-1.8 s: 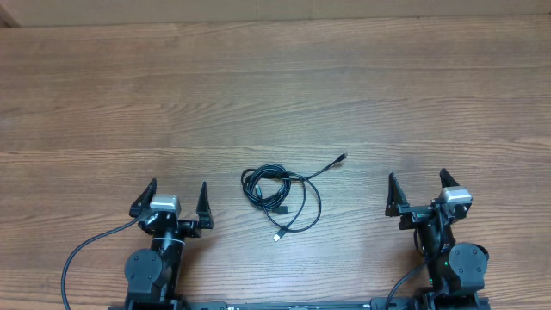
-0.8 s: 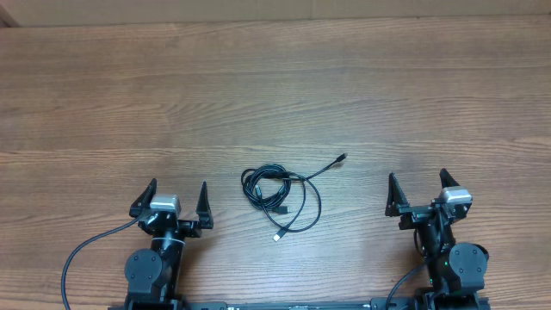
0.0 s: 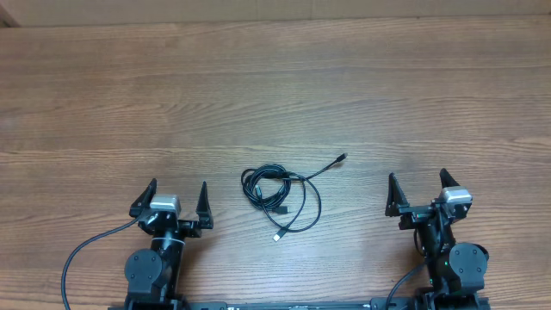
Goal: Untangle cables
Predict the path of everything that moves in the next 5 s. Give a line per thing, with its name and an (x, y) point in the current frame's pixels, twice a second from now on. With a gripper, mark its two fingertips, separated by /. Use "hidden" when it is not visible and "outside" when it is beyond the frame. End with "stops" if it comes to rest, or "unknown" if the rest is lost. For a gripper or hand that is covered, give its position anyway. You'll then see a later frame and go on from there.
robot's left gripper: (157, 180)/(202, 183) (157, 180)/(202, 183) (159, 173)/(206, 179) (150, 170)/(201, 178) (144, 173)/(200, 187) (145, 183)/(201, 202) (177, 167)/(224, 185) (211, 201)/(245, 200) (204, 209)/(240, 203) (200, 198)/(220, 185) (230, 194)/(250, 180)

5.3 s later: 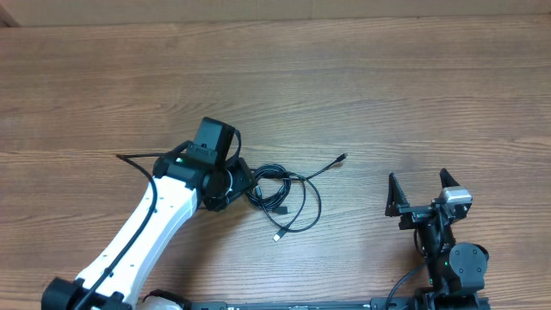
tangled black cable bundle: (280, 191) (280, 191) (284, 192) (289, 192) (291, 193) (293, 193) (284, 192) (259, 187) (244, 184) (245, 183) (258, 166)
robot's left gripper: (231, 194)/(250, 180) (222, 188)/(236, 179) (227, 193)/(246, 181) (235, 196)/(255, 183) (236, 200)/(268, 182) (249, 192)/(262, 184) (229, 192)/(229, 192) (203, 183)/(217, 175) (215, 176)/(250, 177) (204, 171)/(228, 176) (219, 184)/(219, 184)

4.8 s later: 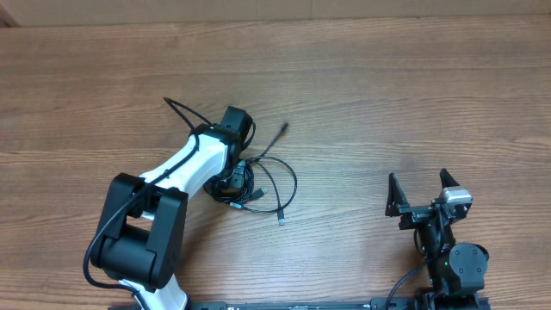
tangled black cable bundle: (246, 182) (271, 149) (267, 153) (256, 169) (259, 168) (260, 168) (255, 177) (280, 188) (282, 191) stops
robot's left gripper: (217, 180)/(218, 181) (249, 166)/(249, 166) (233, 174)/(234, 173) (212, 181)/(250, 165) (247, 188)/(282, 190) (259, 190)/(260, 191) (260, 180)/(261, 180) (280, 182)/(319, 168) (271, 147)/(299, 167) (281, 172)/(293, 194) (296, 169)/(304, 188)

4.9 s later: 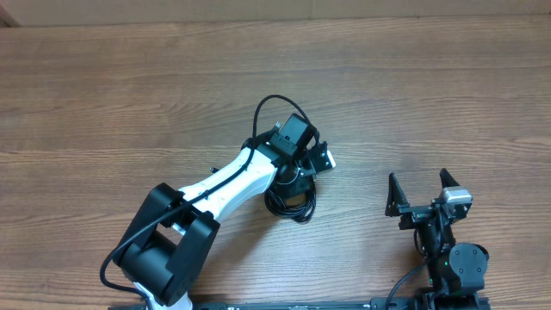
tangled black cable bundle: (284, 190) (287, 191) (292, 171) (287, 147) (269, 165) (258, 178) (262, 182) (268, 186) (271, 183) (276, 179) (281, 176)
robot's left gripper: (296, 172)/(301, 185) (296, 180)/(297, 183) (291, 145)/(291, 146) (263, 119)/(263, 119) (249, 142)/(249, 142) (230, 157)/(230, 157) (228, 170)/(229, 170) (242, 178)/(242, 178) (236, 175)/(236, 175) (240, 177)/(240, 176) (241, 177)/(241, 177)
robot's right gripper: (394, 175)/(440, 171) (394, 175)/(440, 171) (394, 175)/(440, 171) (394, 175)/(440, 171) (394, 175)/(440, 171) (394, 175)/(440, 171) (394, 175)/(440, 171) (394, 175)/(440, 171) (377, 183)/(415, 172) (351, 217)/(364, 199) (351, 225)/(363, 214)

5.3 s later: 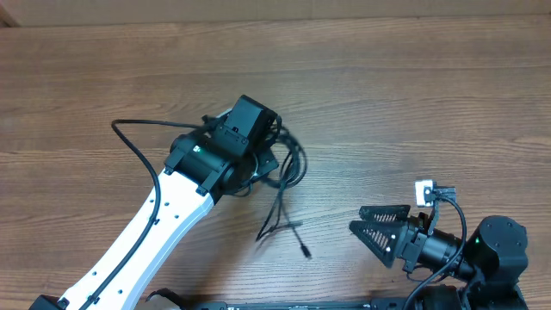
tangled black cable bundle: (284, 174) (311, 162) (320, 161) (322, 164) (311, 169) (290, 172) (292, 170) (295, 172) (284, 187) (303, 178) (318, 171)
robot's left gripper: (259, 163)/(259, 163) (286, 157)/(286, 157) (307, 155)/(307, 155) (301, 157)/(301, 157) (273, 162)/(273, 161) (256, 155)/(257, 155) (264, 157)/(264, 157) (265, 163)/(266, 163) (247, 171)/(247, 171) (270, 145)/(270, 145) (292, 157)/(292, 157)
robot's right gripper: (352, 223)/(361, 210) (344, 205)/(354, 199) (316, 200)/(325, 199) (312, 195)/(316, 195) (303, 208)/(303, 208) (300, 202)/(300, 202) (290, 205)/(299, 208) (275, 207)/(282, 207) (289, 214)/(289, 214) (304, 212)/(304, 212) (313, 186)/(313, 186)

